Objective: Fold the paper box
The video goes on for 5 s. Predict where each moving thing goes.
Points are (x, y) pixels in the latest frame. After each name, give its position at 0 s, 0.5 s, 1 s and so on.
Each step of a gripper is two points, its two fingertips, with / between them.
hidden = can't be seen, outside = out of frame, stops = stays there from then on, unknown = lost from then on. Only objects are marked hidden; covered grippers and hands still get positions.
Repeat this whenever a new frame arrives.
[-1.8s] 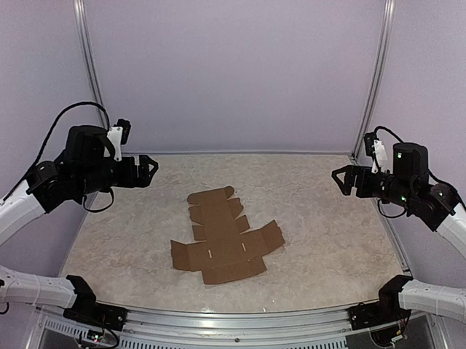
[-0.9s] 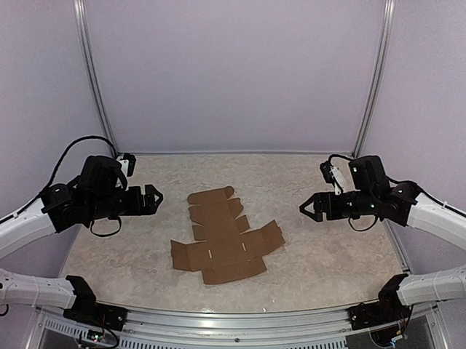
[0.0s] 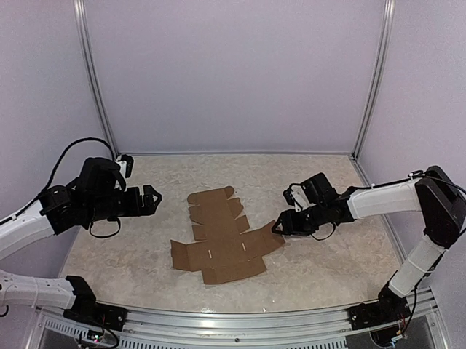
brown cardboard box blank: (224, 239) (225, 240) (224, 241) (224, 251) (227, 258) stops
robot's left gripper: (133, 200)/(160, 197) (129, 200)/(157, 197) (125, 198)/(154, 196) (123, 191)/(152, 191) (125, 192)/(154, 193) (130, 194)/(158, 196) (133, 191)/(162, 194) (141, 188)/(170, 192) (155, 206)/(183, 209) (171, 232)/(195, 234) (180, 245)/(200, 246)
robot's right gripper: (272, 230)/(284, 231) (274, 233)/(274, 233) (270, 230)/(270, 230) (260, 216)/(260, 216) (254, 217)/(254, 217) (249, 220)/(248, 214) (266, 209)/(269, 197) (298, 218)/(308, 212) (291, 249)/(303, 249) (286, 255)/(298, 257) (282, 257)/(293, 260)

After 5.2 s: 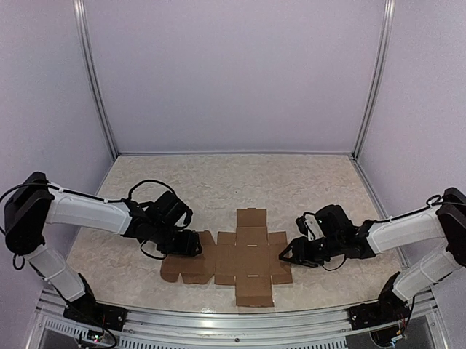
brown cardboard box blank: (231, 259) (232, 258) (232, 257) (232, 255) (232, 248) (234, 227) (236, 234) (242, 249) (238, 254) (236, 254) (234, 251)
robot's left gripper: (182, 250)/(201, 251) (187, 248)/(205, 249) (188, 248)/(206, 249) (189, 248)/(207, 249) (182, 249)/(203, 251) (169, 207)/(196, 210) (156, 179)/(184, 186) (158, 175)/(185, 185) (177, 179)/(199, 194) (181, 197)/(202, 208) (177, 214)/(193, 221)
robot's right gripper: (280, 256)/(291, 260) (280, 252)/(288, 255) (282, 251)/(287, 253) (282, 253)/(283, 254) (282, 245)/(282, 245) (278, 213)/(279, 213) (269, 204)/(269, 203) (258, 206)/(258, 206) (247, 208)/(247, 208) stops

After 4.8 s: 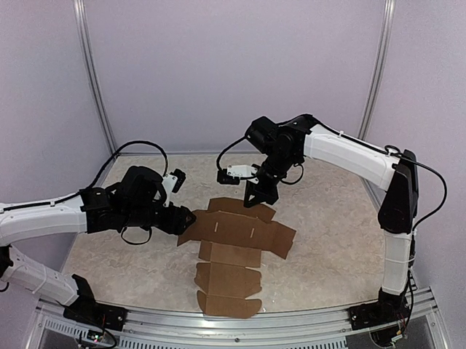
brown cardboard box blank: (234, 252) (232, 251) (231, 256) (230, 254) (231, 253) (231, 252) (230, 250) (228, 248) (225, 243) (219, 237) (212, 232)
robot's left gripper: (176, 211)/(195, 218) (182, 217)/(188, 219) (183, 222)/(184, 222) (181, 221)/(182, 221) (182, 222)/(182, 222) (182, 222)/(183, 222) (174, 218)/(185, 224) (167, 189)/(182, 192) (190, 179)/(192, 179) (201, 184)/(201, 184) (207, 190)/(207, 190)
robot's right gripper: (246, 206)/(246, 206) (245, 206)/(245, 206) (246, 214)/(246, 211) (244, 212)/(244, 208) (242, 207)/(242, 203) (243, 209)/(243, 209) (244, 214)/(244, 214) (246, 213)/(246, 213) (242, 206)/(242, 206) (239, 202)/(239, 201) (236, 199)/(236, 198)

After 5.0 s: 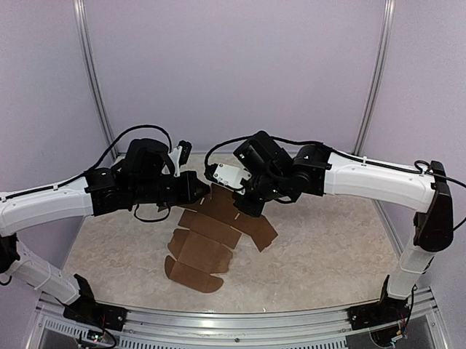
brown cardboard box blank: (212, 231) (207, 226) (207, 224) (209, 229) (210, 248) (211, 252) (212, 255) (214, 256) (216, 257) (218, 257) (225, 248)
robot's left gripper: (209, 189)/(209, 189) (216, 188)/(216, 188) (213, 189)/(213, 189) (178, 197)/(179, 197) (170, 211)/(172, 211) (177, 227)/(178, 227) (186, 234)/(187, 234) (194, 239)/(194, 239) (200, 249)/(200, 249) (206, 253)/(207, 253) (204, 232)/(204, 232)
robot's right gripper: (234, 198)/(234, 198) (232, 198)/(232, 198) (233, 194)/(233, 194) (237, 194)/(237, 193) (236, 208)/(236, 208) (236, 214)/(237, 214) (238, 214)/(238, 214) (239, 215)/(239, 215) (241, 216)/(241, 216) (246, 221)/(246, 221) (251, 208)/(251, 208)

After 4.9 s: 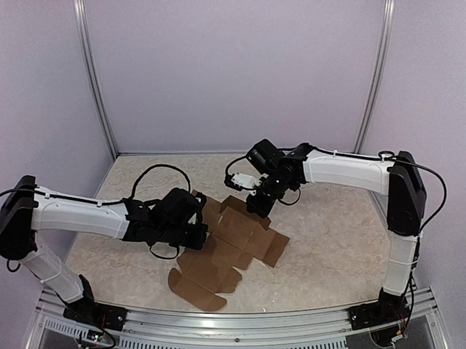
brown cardboard box blank: (224, 249) (231, 241) (237, 239) (239, 246) (242, 250) (244, 251) (247, 252) (248, 254) (250, 260) (252, 265) (252, 267)
robot's left gripper: (205, 237)/(205, 237) (180, 198)/(183, 198) (155, 201)/(164, 200) (180, 212)/(189, 212) (189, 218)/(196, 218) (197, 230)/(203, 231) (205, 228)/(213, 229) (211, 234)/(219, 236) (214, 239)/(225, 243) (215, 241)/(228, 247) (217, 243)/(231, 249)
robot's right gripper: (250, 210)/(250, 210) (250, 196)/(250, 196) (246, 202)/(246, 202) (245, 214)/(245, 214) (247, 215)/(247, 214) (246, 213)/(246, 213) (245, 217)/(245, 216) (246, 218)/(247, 218) (248, 224)/(248, 224) (252, 227)/(252, 227) (255, 230)/(255, 230)

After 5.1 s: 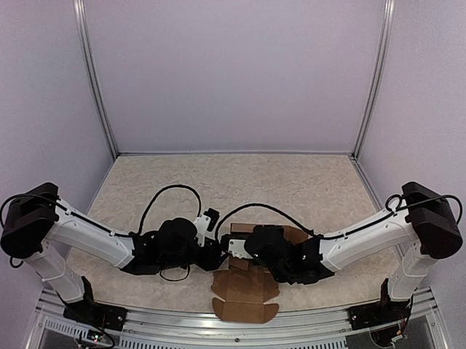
brown cardboard box blank: (253, 268) (251, 265) (251, 263) (251, 267) (250, 268) (242, 267) (240, 267) (238, 264) (235, 260) (236, 260) (239, 260)
robot's left gripper: (217, 243)/(231, 250) (212, 246)/(228, 254) (211, 242)/(229, 250) (218, 242)/(238, 254) (221, 241)/(236, 249) (224, 241)/(230, 244) (230, 236)/(231, 237) (229, 231)/(229, 232) (232, 226)/(232, 227) (235, 230)/(236, 231) (235, 231)/(238, 234)
robot's right gripper: (255, 231)/(255, 230) (252, 233)/(252, 233) (255, 233)/(255, 233) (254, 234)/(254, 234) (254, 235)/(254, 235) (248, 239)/(250, 231) (238, 240)/(247, 220) (247, 214)/(259, 196) (255, 204)/(255, 204) (244, 213)/(244, 213) (237, 217)/(237, 217)

